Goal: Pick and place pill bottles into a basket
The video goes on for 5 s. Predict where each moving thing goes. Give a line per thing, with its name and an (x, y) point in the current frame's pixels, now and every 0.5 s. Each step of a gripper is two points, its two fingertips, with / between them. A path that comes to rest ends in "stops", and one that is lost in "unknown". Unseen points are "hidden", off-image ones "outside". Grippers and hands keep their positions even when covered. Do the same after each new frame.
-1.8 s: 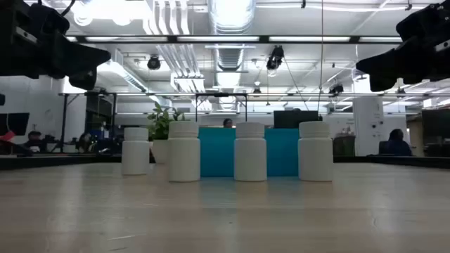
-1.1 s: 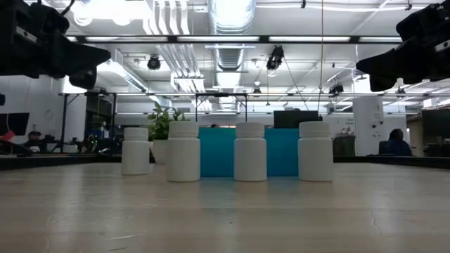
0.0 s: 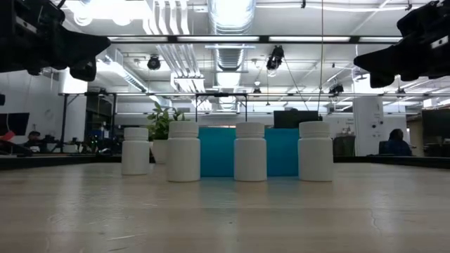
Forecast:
robot's left gripper: (107, 46)/(107, 46) (107, 31)/(107, 31) (111, 25)/(108, 23) (112, 24)/(108, 21) (113, 26)/(109, 24) (122, 27)/(111, 17) (125, 21)/(110, 7) (131, 16)/outside (131, 18)/outside (133, 20)/(118, 1) (135, 25)/(123, 8)
robot's right gripper: (354, 62)/(353, 63) (351, 38)/(351, 39) (356, 19)/(352, 24) (355, 21)/(353, 24) (351, 27)/(349, 31) (352, 24)/(348, 34) (352, 24)/(347, 34) (358, 7)/(353, 18) (347, 22)/(344, 37) (342, 23)/(337, 42) (338, 26)/(331, 45)

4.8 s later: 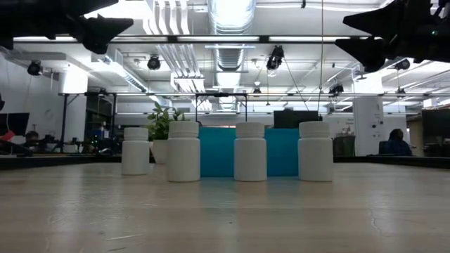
robot's left gripper: (135, 24)/(122, 7) (135, 25)/(123, 7) (135, 31)/(122, 14) (133, 34)/(120, 19) (133, 33)/(120, 18) (133, 31)/(120, 17) (135, 43)/(126, 32) (122, 51)/(106, 39) (118, 57)/(98, 44) (113, 53)/(93, 40) (114, 57)/(94, 44)
robot's right gripper: (340, 23)/(334, 42) (338, 11)/(328, 32) (308, 7)/(304, 22) (294, 30)/(292, 39) (291, 43)/(291, 52) (282, 45)/(284, 54) (264, 62)/(266, 69) (258, 60)/(261, 66) (258, 60)/(261, 67) (257, 59)/(260, 66) (253, 68)/(257, 75)

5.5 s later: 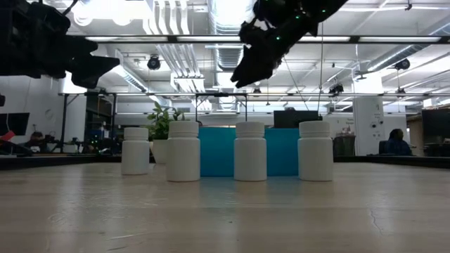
robot's right gripper: (231, 80)/(236, 86) (235, 93)/(240, 98) (235, 93)/(239, 98) (233, 108)/(237, 114) (233, 115)/(236, 121) (234, 120)/(238, 127) (237, 127)/(240, 133) (237, 135)/(240, 140) (236, 141)/(239, 146) (234, 142)/(236, 144) (235, 142)/(235, 144)

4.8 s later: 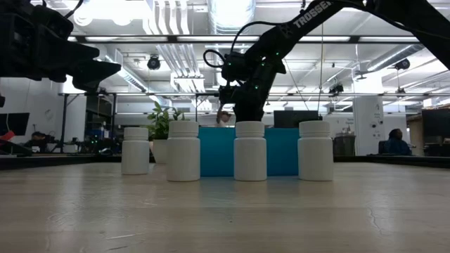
white pill bottle: hidden hidden (232, 106) (238, 74) (249, 76) (261, 88) (272, 103) (272, 117) (270, 130) hidden hidden
robot's right gripper: (234, 142)/(235, 144) (236, 141)/(237, 142) (229, 106)/(230, 108) (235, 59)/(235, 63) (260, 53)/(260, 58) (267, 75)/(267, 80) (270, 91)/(270, 96) (267, 104)/(266, 109) (268, 118)/(267, 122) (269, 130)/(268, 133) (270, 134)/(270, 137)

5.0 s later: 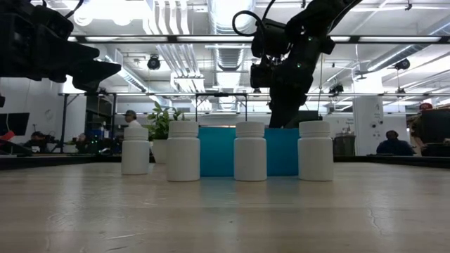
robot's right gripper: (270, 134)/(270, 137) (270, 135)/(270, 137) (269, 143)/(268, 145) (269, 141)/(269, 143) (270, 142)/(269, 144) (269, 141)/(268, 143) (268, 141)/(267, 144) (267, 139)/(267, 142) (266, 130)/(265, 134) (257, 104)/(256, 110) (267, 87)/(264, 95)

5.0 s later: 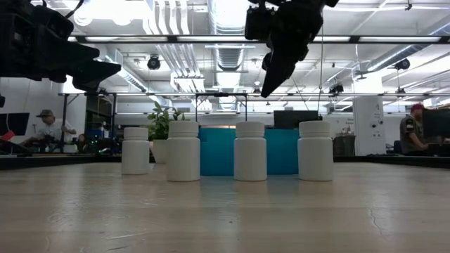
robot's right gripper: (267, 87)/(264, 95) (287, 99)/(282, 106) (303, 98)/(298, 107) (311, 101)/(306, 111) (312, 104)/(307, 114) (312, 112)/(308, 121) (310, 92)/(303, 105) (317, 63)/(310, 78) (313, 64)/(305, 77) (325, 77)/(315, 88) (325, 94)/(315, 103)

